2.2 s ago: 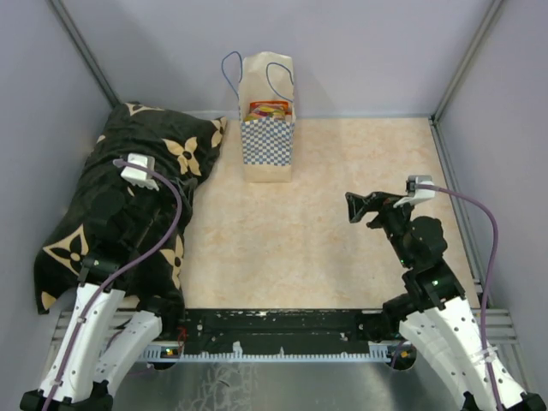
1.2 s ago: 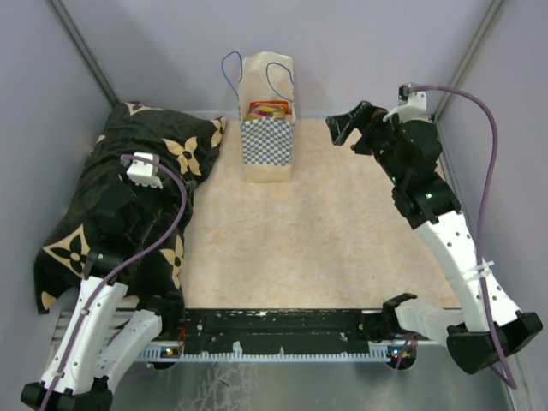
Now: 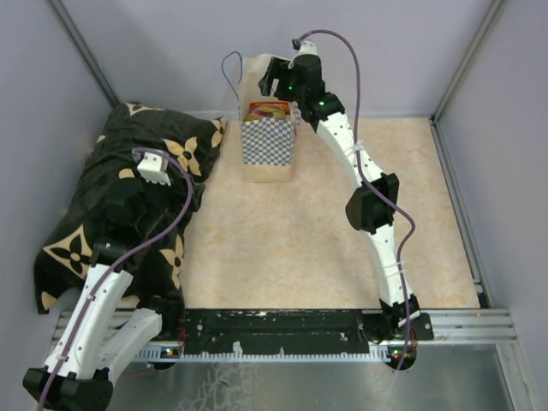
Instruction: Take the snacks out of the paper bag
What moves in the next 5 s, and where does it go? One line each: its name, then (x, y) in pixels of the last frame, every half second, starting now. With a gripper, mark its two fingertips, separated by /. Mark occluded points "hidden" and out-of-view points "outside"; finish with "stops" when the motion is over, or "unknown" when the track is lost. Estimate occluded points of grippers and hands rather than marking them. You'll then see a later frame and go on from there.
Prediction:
blue checkered paper bag: (268, 122) (268, 122) (267, 122) (267, 122) (266, 122) (292, 133) (338, 154) (355, 163) (343, 158) (345, 162) (348, 168)
orange Fox's candy packet: (269, 118) (268, 118) (269, 118) (270, 119) (270, 119) (295, 130) (321, 141) hidden (357, 166) (347, 170) hidden
orange Fox's candy packet: (264, 125) (264, 125) (264, 125) (265, 126) (265, 127) (290, 138) (316, 148) hidden hidden (341, 173) hidden
robot's left gripper: (174, 180)/(203, 184) (187, 176)/(214, 181) (212, 110)/(241, 110) (216, 102)/(245, 104) (231, 106)/(231, 106) (251, 110)/(251, 110) (344, 134)/(344, 134) (379, 162)/(379, 162) (339, 148)/(339, 148) (343, 149)/(343, 149) (363, 176)/(363, 176)
robot's right gripper: (260, 84)/(282, 87) (269, 92)/(269, 92) (285, 69)/(313, 69) (278, 94)/(304, 91) (289, 114)/(290, 114) (307, 133)/(308, 133) (374, 179)/(375, 179) (377, 215)/(378, 217) (358, 210)/(374, 228) (365, 197)/(377, 206) (361, 219)/(362, 219)

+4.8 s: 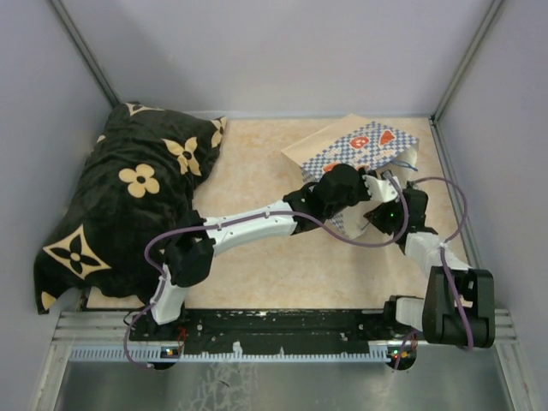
blue checkered paper bag: (356, 171) (337, 164) (329, 160) (333, 158) (333, 158) (333, 158) (333, 158) (331, 157) (324, 155) (316, 152) (311, 150)
orange Fox's candy packet: hidden hidden hidden (345, 165) (345, 165) (345, 165) (345, 165) (347, 167) (355, 174) (362, 180) (369, 183)
robot's left gripper: (364, 171)/(364, 171) (342, 172)/(342, 172) (326, 169)/(326, 169) (334, 159)/(334, 159) (333, 159)/(333, 159) (333, 158)/(333, 158) (334, 159)/(334, 159) (333, 158)/(333, 158) (327, 152)/(327, 152) (307, 157)/(307, 157) (288, 135)/(288, 135)
robot's right gripper: (365, 215)/(367, 216) (347, 207)/(348, 207) (335, 204)/(352, 218) (337, 207)/(359, 215) (331, 186)/(348, 194) (331, 191)/(345, 199) (330, 176)/(340, 186) (329, 173)/(329, 174) (338, 180)/(338, 180) (375, 190)/(375, 191) (394, 158)/(394, 158)

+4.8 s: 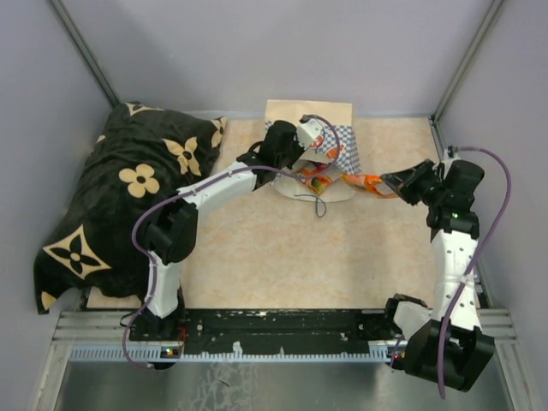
orange Fox's candy packet: (366, 184) (375, 181) (383, 177) (386, 181) (389, 184) (391, 187) (391, 187) (391, 187) (389, 183) (391, 163) (395, 141)
robot's left gripper: (292, 147)/(292, 147) (276, 128)/(297, 146) (276, 126)/(297, 149) (275, 146)/(293, 169) (267, 157)/(287, 177) (264, 152)/(285, 171) (271, 146)/(292, 164) (263, 151)/(285, 170) (262, 157)/(283, 176) (262, 158)/(284, 175) (261, 152)/(284, 169)
robot's right gripper: (385, 175)/(385, 175) (396, 152)/(396, 152) (385, 175)/(395, 192) (401, 167)/(417, 186) (385, 179)/(397, 189) (388, 169)/(408, 176) (387, 151)/(413, 158) (400, 192)/(416, 210) (393, 206)/(398, 213) (400, 186)/(400, 186) (410, 149)/(410, 149)

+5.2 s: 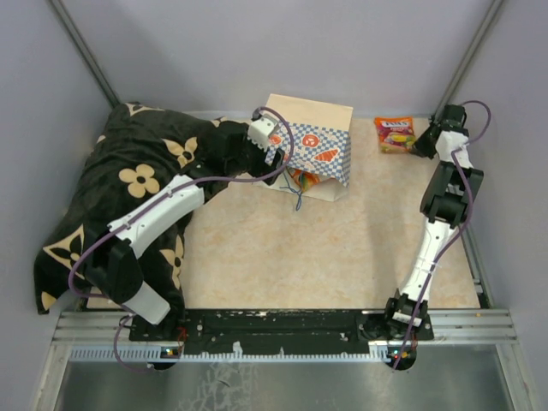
blue checkered paper bag: (305, 147) (305, 147) (305, 147) (308, 150) (317, 155) (320, 157) (320, 157) (320, 157) (318, 157) (316, 156) (312, 155)
orange Fox's candy packet: (306, 172) (306, 172) (306, 172) (312, 174) (325, 179) (327, 178) (327, 178) (326, 180) (330, 196) (369, 217) (375, 222)
green Fox's candy packet: hidden hidden hidden hidden hidden hidden hidden hidden (303, 170) (299, 170) (293, 166)
purple snack packet: hidden hidden hidden hidden (330, 164) (328, 163) (328, 163) (328, 163) (328, 167) (325, 170) (319, 171)
robot's left gripper: (260, 150)/(282, 167) (265, 155)/(283, 178) (280, 157)/(290, 182) (301, 149)/(301, 149) (330, 143)/(330, 143) (326, 138)/(326, 138) (326, 139)/(326, 139) (325, 139)/(325, 139) (316, 134)/(316, 134) (305, 138)/(305, 138) (291, 138)/(291, 138)
robot's right gripper: (411, 153)/(411, 153) (410, 141)/(431, 156) (345, 177)/(370, 187) (330, 207)/(344, 218) (352, 165)/(364, 174) (337, 191)/(344, 200) (345, 181)/(351, 191) (333, 178)/(337, 184) (334, 194)/(334, 194) (375, 208)/(376, 208) (365, 210)/(394, 207)

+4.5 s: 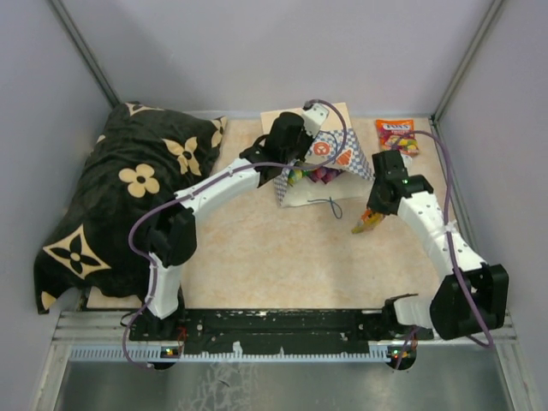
blue checkered paper bag: (316, 156) (312, 155) (307, 154) (304, 154) stops
orange Fox's candy packet: (370, 218) (375, 222) (380, 226) (384, 219) (395, 207) (397, 206) (397, 205) (401, 189) (404, 184) (410, 183) (413, 183)
green Fox's candy packet: (299, 170) (292, 166) (286, 162) (283, 163) stops
purple snack packet: (325, 170) (319, 171) (313, 171) (309, 172) stops
robot's left gripper: (305, 139)/(305, 139) (291, 138)/(291, 138) (281, 140)/(281, 140) (275, 147)/(275, 147) (274, 146)/(274, 146) (270, 153)/(270, 153) (270, 163)/(270, 163) (274, 161)/(274, 161) (278, 153)/(278, 153) (270, 159)/(270, 159) (274, 155)/(274, 155)
robot's right gripper: (376, 209)/(377, 209) (364, 209)/(393, 207) (382, 214)/(392, 227) (384, 217)/(390, 223) (388, 197)/(404, 204) (383, 196)/(405, 206) (399, 208)/(408, 216) (402, 190)/(418, 197) (395, 177)/(421, 190) (392, 190)/(409, 202) (399, 187)/(423, 202)

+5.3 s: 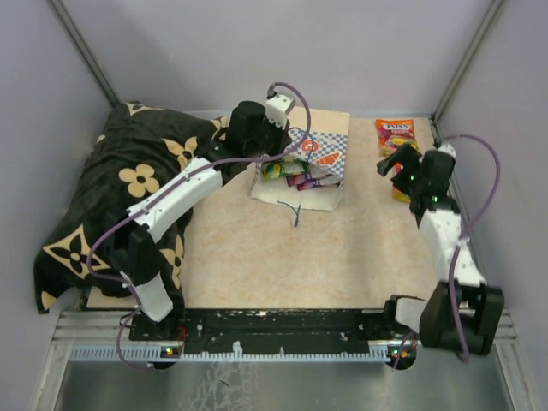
blue checkered paper bag: (302, 158) (316, 161) (320, 161) (320, 161) (320, 161) (320, 160) (320, 160) (319, 159) (314, 157) (310, 155) (306, 155)
green Fox's candy packet: (283, 167) (305, 170) hidden (314, 173) (314, 173) (315, 174) (316, 176) (315, 181) (327, 199) (318, 233) (305, 253)
purple snack packet: (311, 177) (327, 175) (332, 172) (332, 171) (333, 172) (332, 172) (331, 172) (332, 172) (329, 173) (323, 176) (316, 177)
green snack packet: hidden hidden hidden hidden hidden hidden hidden hidden (312, 166) (304, 166) (293, 164)
robot's left gripper: (292, 141)/(292, 141) (330, 145)/(330, 145) (334, 139)/(334, 139) (332, 135)/(332, 135) (326, 132)/(326, 132) (324, 137)/(324, 137) (325, 137)/(325, 137) (322, 138)/(322, 138) (315, 132)/(315, 132) (303, 129)/(303, 129) (285, 127)/(285, 127)
robot's right gripper: (381, 165)/(403, 182) (341, 201)/(354, 213) (322, 186)/(338, 197) (311, 192)/(323, 204) (336, 199)/(349, 212) (320, 188)/(327, 197) (306, 182)/(312, 191) (303, 184)/(303, 185) (325, 200)/(326, 201) (325, 241)/(328, 240) (308, 215)/(309, 215)

